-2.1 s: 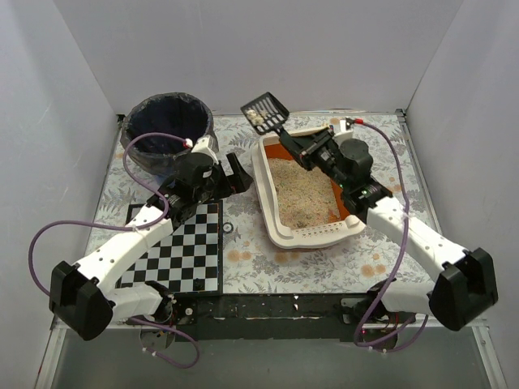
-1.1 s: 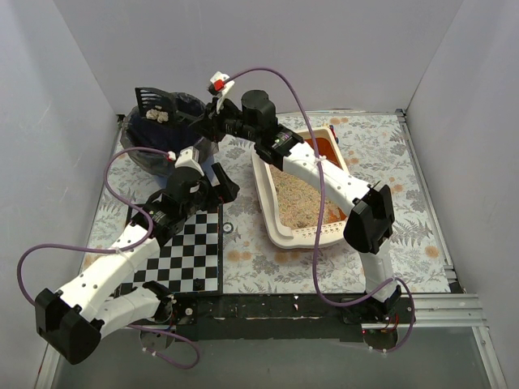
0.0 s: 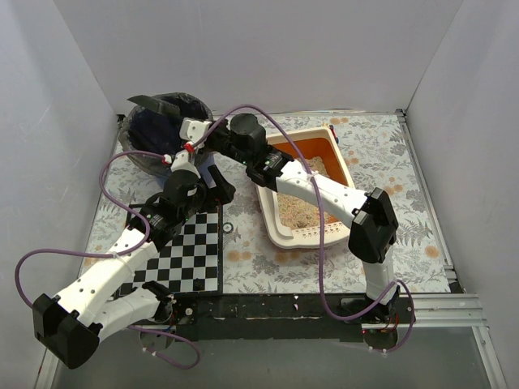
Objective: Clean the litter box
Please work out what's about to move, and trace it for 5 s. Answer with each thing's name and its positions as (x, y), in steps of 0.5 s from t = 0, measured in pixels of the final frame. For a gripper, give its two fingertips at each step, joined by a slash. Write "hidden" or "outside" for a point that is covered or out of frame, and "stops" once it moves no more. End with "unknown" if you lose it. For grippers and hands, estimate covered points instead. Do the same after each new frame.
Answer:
black slotted litter scoop: (159, 108) (215, 95) (289, 88) (302, 130) (300, 140) (300, 145) (300, 159) (300, 173) (306, 175) (312, 184) (317, 201)
robot's left gripper: (207, 196)/(234, 187) (207, 196)/(234, 187) (220, 190)/(246, 182) (242, 174)/(268, 165) (252, 170)/(277, 162) (254, 168)/(278, 160) (254, 170)/(279, 162) (252, 171)/(277, 163) (251, 170)/(277, 163) (252, 168)/(277, 161) (253, 164)/(278, 158)
robot's right gripper: (190, 123)/(191, 120) (199, 107)/(201, 105) (296, 104)/(298, 105) (331, 156)/(334, 155) (328, 162)/(330, 160) (332, 166)/(334, 164) (333, 177)/(335, 175) (313, 182)/(315, 180) (321, 183)/(324, 182) (316, 201)/(318, 201) (321, 207)/(323, 209)

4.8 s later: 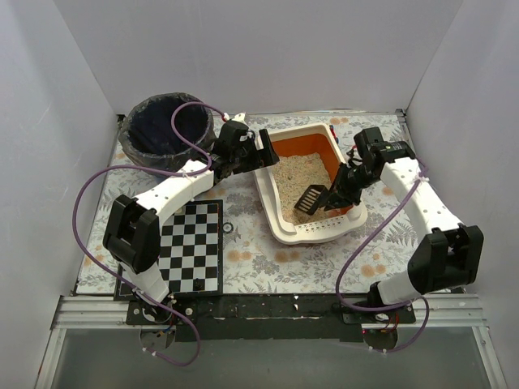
black slotted litter scoop: (316, 199) (319, 206) (314, 195) (308, 175) (309, 174) (312, 185) (311, 189) (291, 201) (273, 205) (289, 181) (292, 167)
white and orange litter box: (309, 184) (309, 184) (309, 184) (310, 177) (307, 172) (306, 172) (304, 172) (301, 177) (292, 185) stops
robot's left gripper: (252, 165)/(278, 159) (253, 163)/(278, 157) (253, 163)/(278, 157) (255, 167)/(280, 160) (252, 167)/(277, 160) (259, 163)/(277, 159) (256, 164)/(270, 164) (253, 163)/(268, 165) (246, 162)/(269, 164) (244, 146)/(271, 148) (266, 148)/(288, 152)
robot's right gripper: (321, 206)/(323, 208) (322, 211)/(325, 213) (315, 204)/(317, 206) (305, 185)/(307, 187) (310, 189)/(312, 190) (314, 205)/(316, 205) (317, 207)/(320, 208) (300, 224)/(302, 224) (280, 229)/(283, 228) (300, 203)/(302, 203) (301, 193)/(303, 193)

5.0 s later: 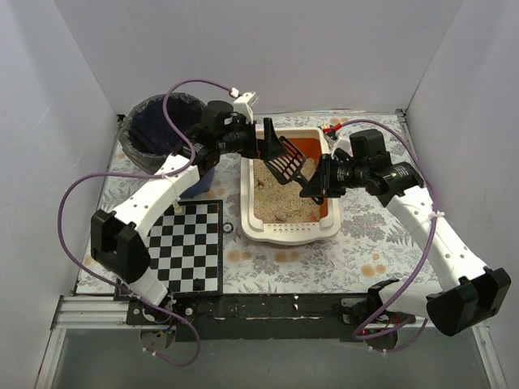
black slotted litter scoop: (291, 167) (297, 169) (298, 172) (296, 158) (297, 160) (296, 163) (292, 167) (288, 170) (292, 173) (307, 189) (297, 190)
robot's left gripper: (264, 147)/(287, 150) (282, 160)/(284, 161) (281, 165)/(281, 165) (278, 156)/(278, 155) (277, 156)/(278, 156) (252, 165)/(272, 158) (239, 172)/(262, 161) (243, 170)/(265, 160) (239, 173)/(262, 164) (240, 170)/(267, 163) (245, 186)/(264, 182)
robot's right gripper: (301, 193)/(303, 193) (309, 198)/(310, 198) (306, 192)/(321, 190) (312, 176)/(322, 180) (319, 170)/(321, 171) (324, 166)/(326, 167) (290, 176)/(292, 176) (278, 176)/(280, 176) (298, 170)/(300, 170) (317, 188)/(319, 189) (306, 192)/(308, 193)

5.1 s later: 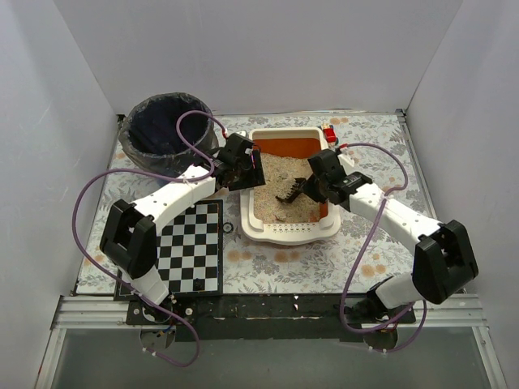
black slotted litter scoop: (294, 190) (281, 178) (276, 172) (274, 170) (276, 168) (280, 167) (288, 173) (298, 172) (303, 168) (306, 166) (307, 164)
robot's left gripper: (246, 186)/(263, 182) (248, 186)/(259, 184) (248, 186)/(258, 184) (250, 187)/(260, 185) (250, 187)/(266, 183) (249, 187)/(275, 180) (244, 190)/(271, 184) (241, 188)/(268, 182) (239, 192)/(266, 186) stops
robot's right gripper: (303, 190)/(305, 192) (289, 180)/(290, 182) (283, 179)/(285, 181) (283, 179)/(285, 180) (286, 177)/(287, 178) (292, 176)/(293, 178) (300, 187)/(301, 189) (308, 182)/(309, 183) (316, 176)/(316, 178) (318, 181)/(318, 182) (319, 180)/(319, 181)

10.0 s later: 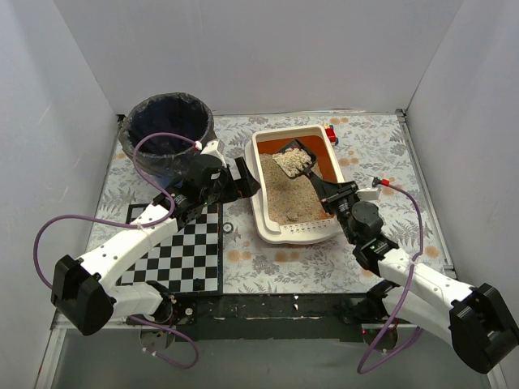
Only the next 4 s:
black slotted litter scoop: (300, 165) (301, 164) (303, 162) (303, 163) (304, 163) (304, 163) (304, 162) (308, 159) (311, 159)
robot's right gripper: (314, 178)/(315, 179) (317, 180)/(318, 181) (317, 176)/(318, 178) (317, 178)/(318, 180) (320, 178)/(320, 179) (319, 179)/(319, 180) (318, 178)/(319, 179) (324, 178)/(325, 179) (330, 176)/(331, 177)

